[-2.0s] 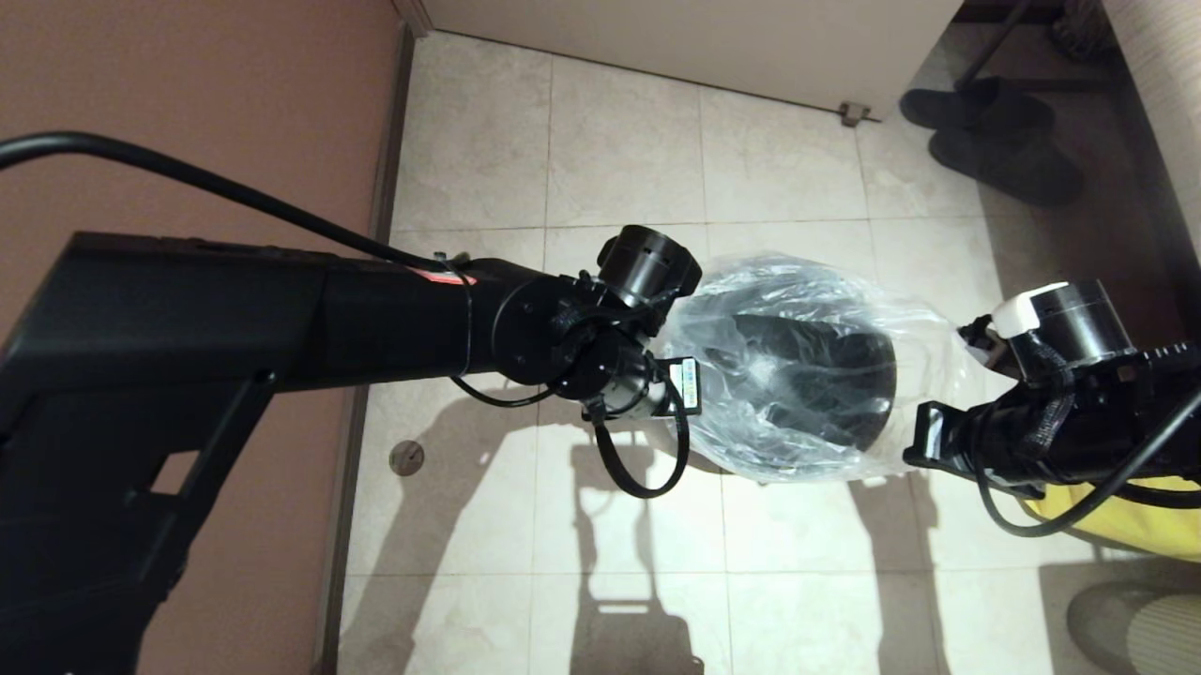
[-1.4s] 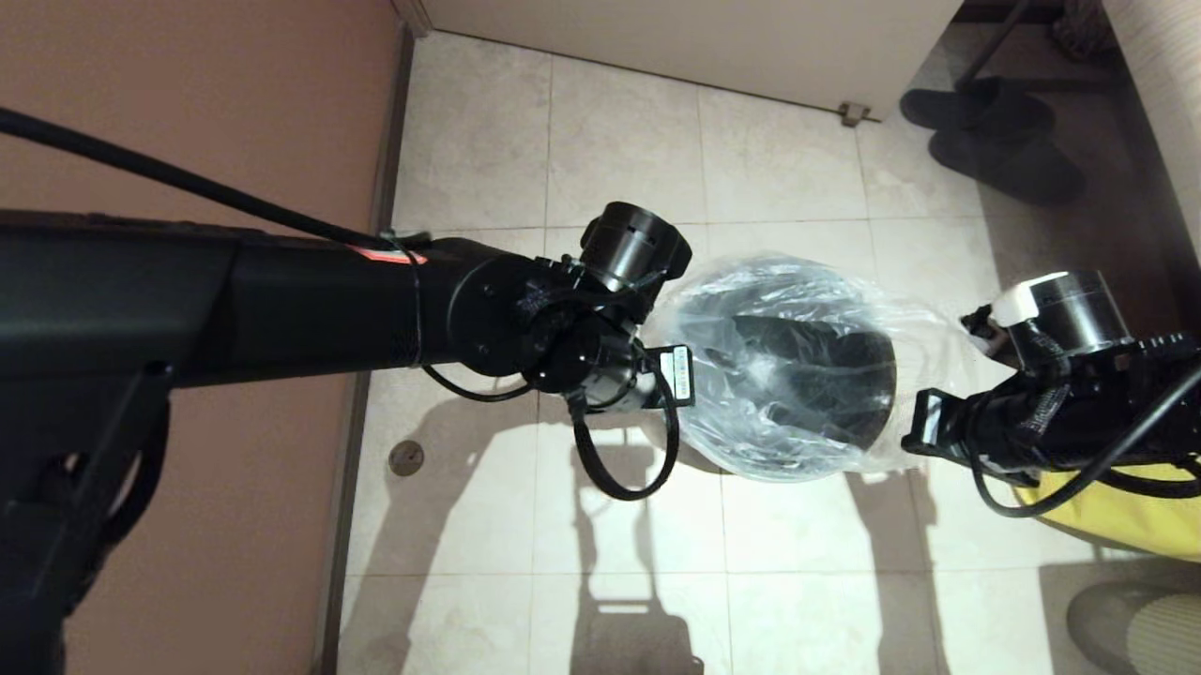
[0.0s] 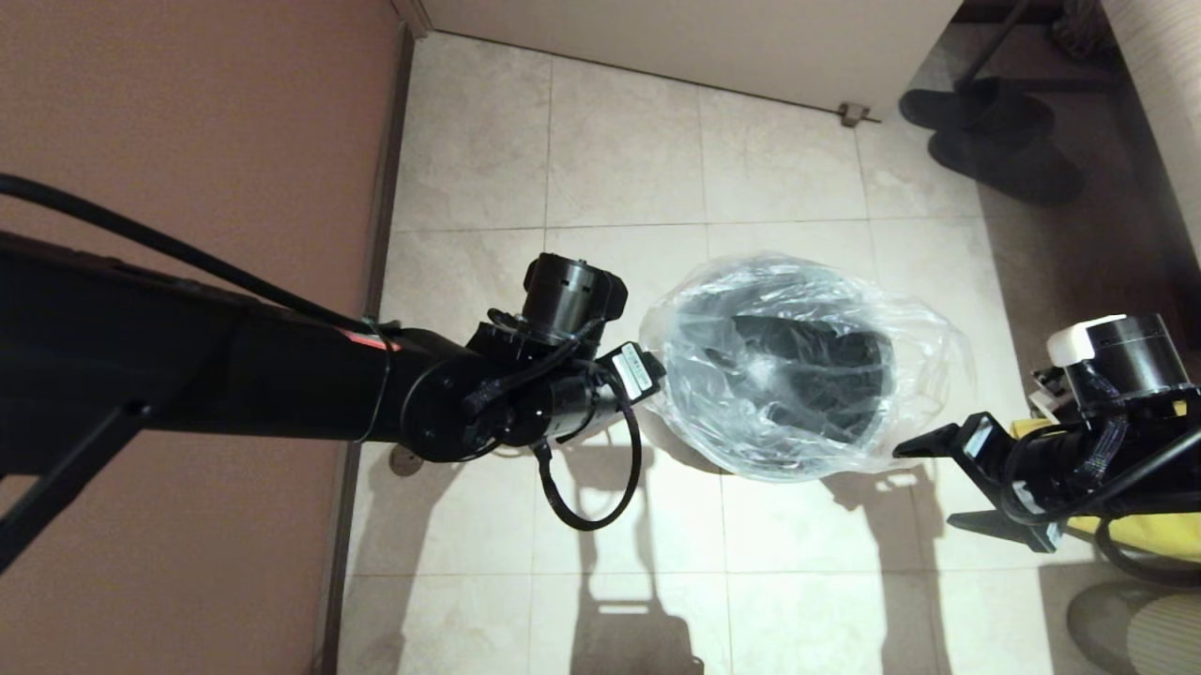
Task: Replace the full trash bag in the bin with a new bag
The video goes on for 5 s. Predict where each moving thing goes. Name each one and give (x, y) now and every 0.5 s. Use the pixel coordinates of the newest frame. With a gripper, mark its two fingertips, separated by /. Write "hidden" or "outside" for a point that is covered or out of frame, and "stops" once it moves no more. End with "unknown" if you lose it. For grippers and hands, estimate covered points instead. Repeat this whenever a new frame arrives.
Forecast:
clear plastic trash bag: (792, 367) (792, 367) (792, 367) (789, 365) (771, 351) (773, 355) (783, 366) (794, 377) (802, 389) stops
round gray trash bin: (777, 369) (777, 369) (777, 369) (774, 366) (749, 328) (756, 332) (775, 356) (788, 371) stops
robot's left gripper: (596, 404)/(661, 371) (601, 388)/(671, 350) (606, 388)/(678, 350) (610, 378)/(671, 347) (638, 357)/(639, 356) (639, 345)/(640, 345) (653, 350)/(654, 349) (646, 387)/(648, 387) (641, 403)/(642, 403) (636, 404)/(637, 404) (626, 398)/(651, 389)
robot's right gripper: (895, 450)/(950, 513) (874, 445)/(912, 490) (891, 456)/(892, 457) (895, 455)/(896, 456) (896, 453)/(897, 454) (898, 450)/(899, 451) (903, 453)/(905, 455) (920, 487)/(922, 489) (912, 493)/(914, 495) (905, 483)/(907, 484) (905, 470)/(924, 490)

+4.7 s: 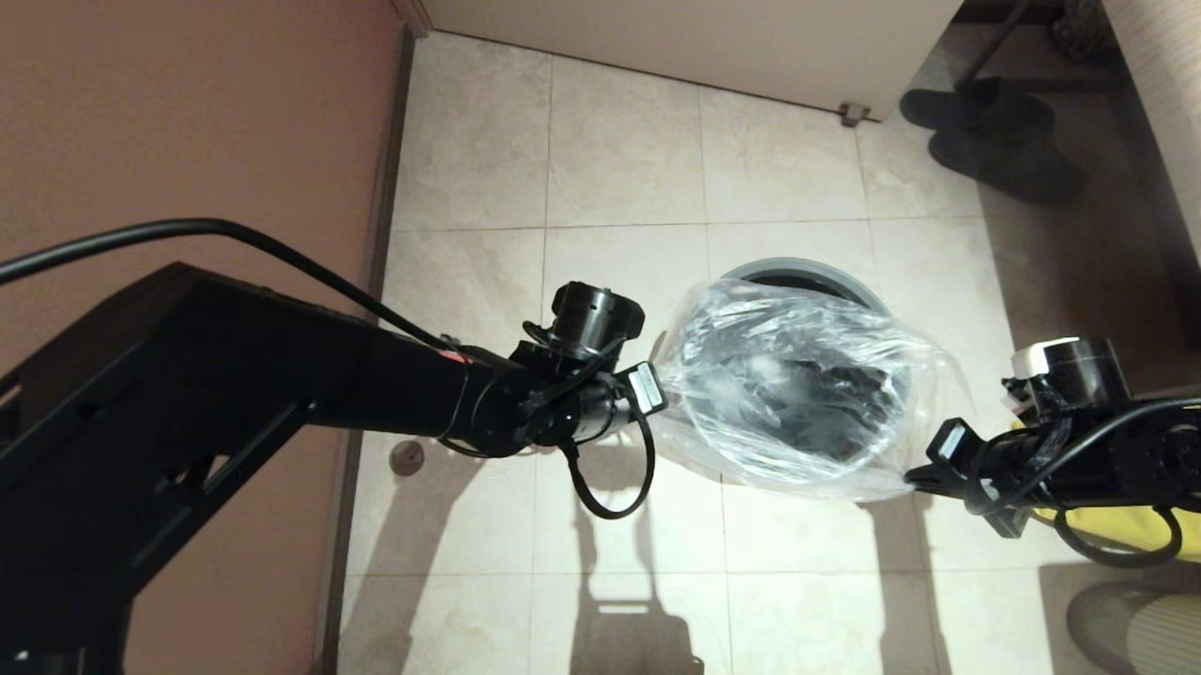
robot's left gripper: (637, 401)/(638, 401) (614, 395)/(659, 377) (594, 386)/(665, 358) (663, 343)/(667, 341) (709, 362)/(711, 362) (701, 348)/(703, 348) (704, 360)/(706, 359) (708, 388)/(710, 388) (723, 406)/(725, 406) (733, 412)/(734, 412) (734, 411)/(735, 411)
robot's right gripper: (908, 479)/(909, 480) (904, 460)/(940, 498) (917, 444)/(974, 507) (934, 437)/(940, 444) (906, 416)/(907, 417) (846, 410)/(847, 410) (810, 385)/(812, 385) (810, 360)/(811, 360) (812, 332)/(813, 332) (805, 298)/(807, 298) (823, 312)/(825, 312)

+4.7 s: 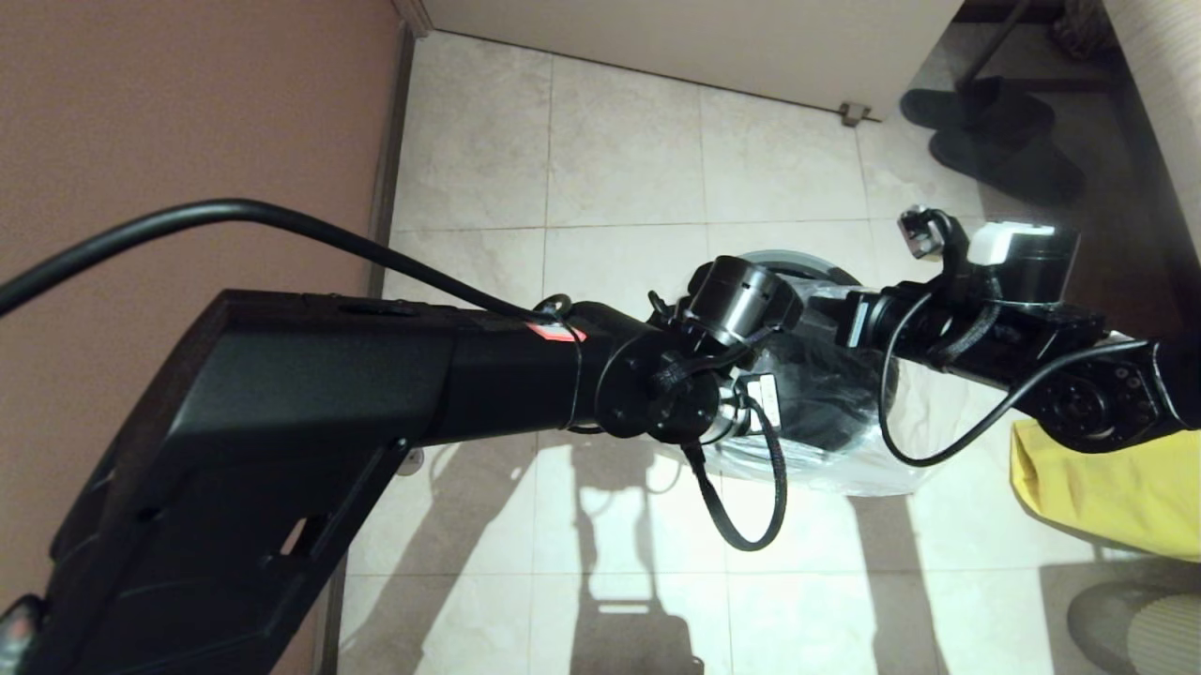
robot's left gripper: (733, 412)/(735, 412) (735, 410)/(737, 410) (735, 410)/(737, 410) (736, 416)/(738, 416) (741, 422)/(743, 422) (749, 427)/(750, 427) (751, 429)/(753, 428) (752, 434)/(753, 434) (753, 394)/(755, 394) (718, 355)/(719, 354) (750, 366)/(752, 366)
robot's right gripper: (813, 300)/(814, 300) (821, 321)/(822, 320) (813, 340)/(814, 339) (810, 307)/(811, 306) (815, 275)/(816, 274) (817, 253)/(818, 253) (831, 239)/(833, 239) (837, 248)/(838, 248) (848, 279)/(850, 279) (885, 250)/(887, 250) (901, 252)/(902, 253)

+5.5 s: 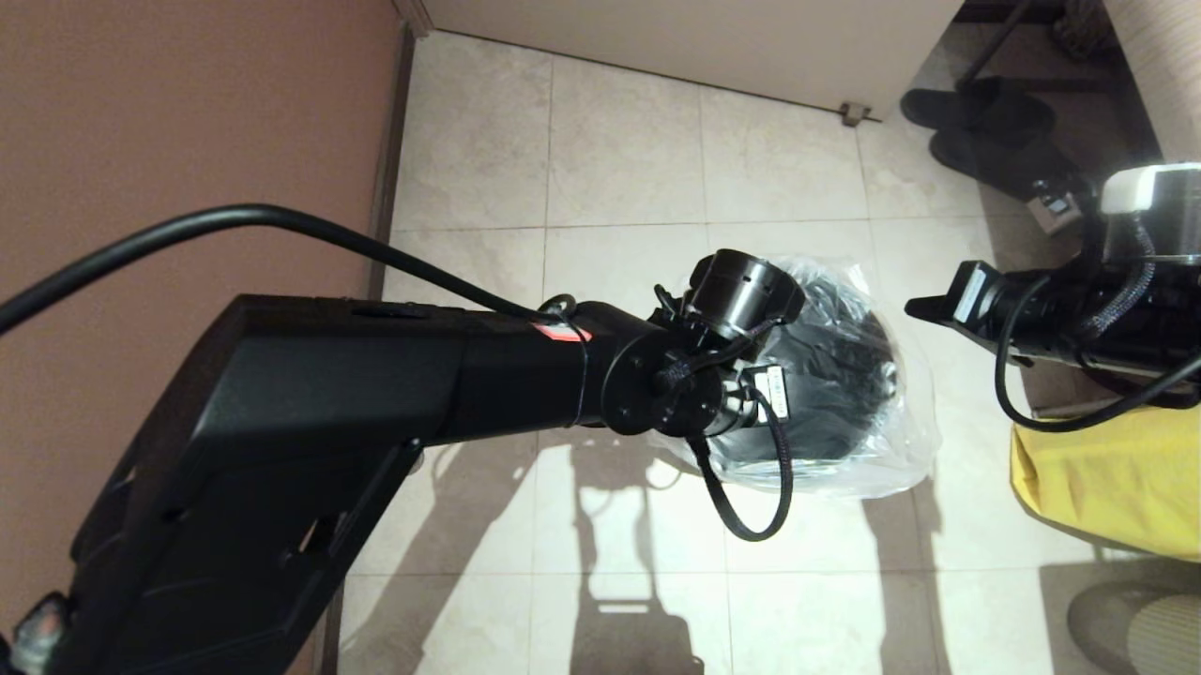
robot's left gripper: (744, 403)/(745, 403) (744, 397)/(746, 397) (728, 350)/(730, 350) (734, 329)/(735, 329) (753, 362)/(755, 362) (743, 376)/(745, 376) (738, 328)/(740, 328) (740, 304)/(741, 304) (727, 274)/(728, 274) (704, 275)/(706, 275) (695, 291)/(696, 291)
robot's right gripper: (909, 305)/(910, 306) (920, 312)/(921, 313) (917, 331)/(918, 332) (918, 338)/(919, 340) (921, 349)/(922, 350) (924, 348)/(924, 349) (918, 357)/(919, 358) (914, 366)/(915, 367) (912, 372)/(913, 373) (909, 379)/(910, 380) (906, 382)/(907, 383)

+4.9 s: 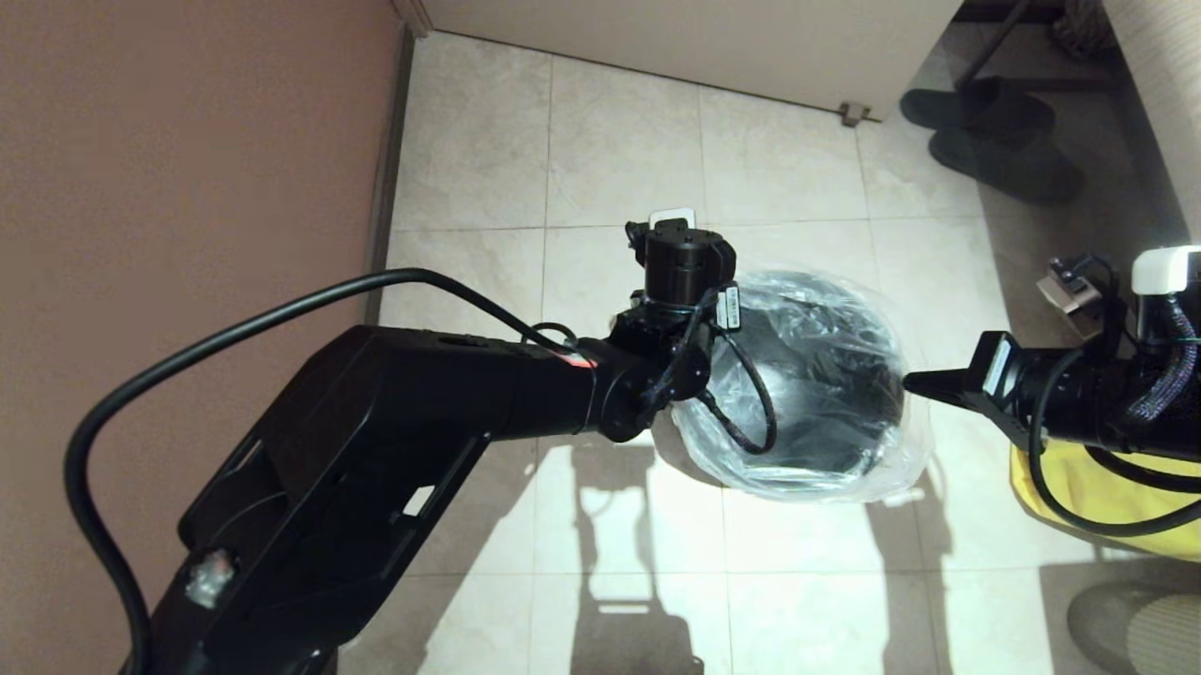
clear plastic trash bag: (790, 384) (797, 390) (803, 396) (803, 396) (803, 395) (802, 395) (801, 394) (802, 397) stops
round gray trash bin: (788, 383) (795, 391) (801, 398) stops
robot's left gripper: (695, 287)/(696, 287) (694, 289)/(696, 289) (690, 306)/(691, 306) (690, 291)/(691, 291) (704, 260)/(706, 259) (684, 286)/(686, 286) (682, 307)/(683, 307) (642, 367)/(644, 366) (583, 369)/(585, 369) (547, 352)/(548, 352) (535, 349)/(537, 348)
robot's right gripper: (906, 380)/(907, 381) (907, 380)/(908, 381) (899, 386)/(900, 387) (883, 377)/(884, 378) (874, 383)/(875, 384) (814, 402)/(816, 403) (780, 403)/(781, 403) (750, 403)/(751, 403) (732, 431)/(733, 430) (725, 444)/(726, 444) (722, 445)/(723, 445)

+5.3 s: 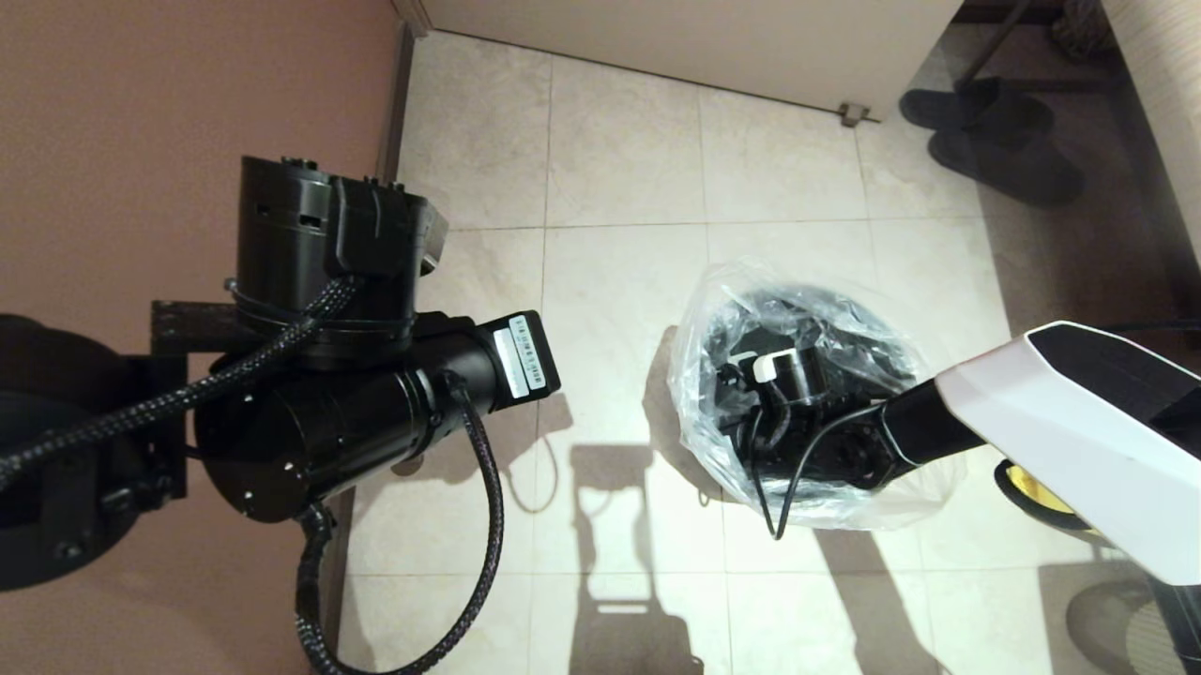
robot's left gripper: (532, 348)/(534, 348) (524, 380)/(526, 379) (521, 417)/(523, 417) (521, 419)/(523, 418) (520, 425)/(522, 425) (516, 427)/(518, 426) (511, 432)/(513, 432) stops
robot's right gripper: (723, 434)/(724, 434) (746, 412)/(747, 412) (780, 414)/(781, 414) (771, 425)/(773, 425) (740, 473)/(741, 473) (723, 455)/(725, 455) (723, 466)/(724, 466) (730, 484)/(732, 484) (729, 439)/(730, 439) (730, 475)/(731, 476) (733, 475)/(735, 476)

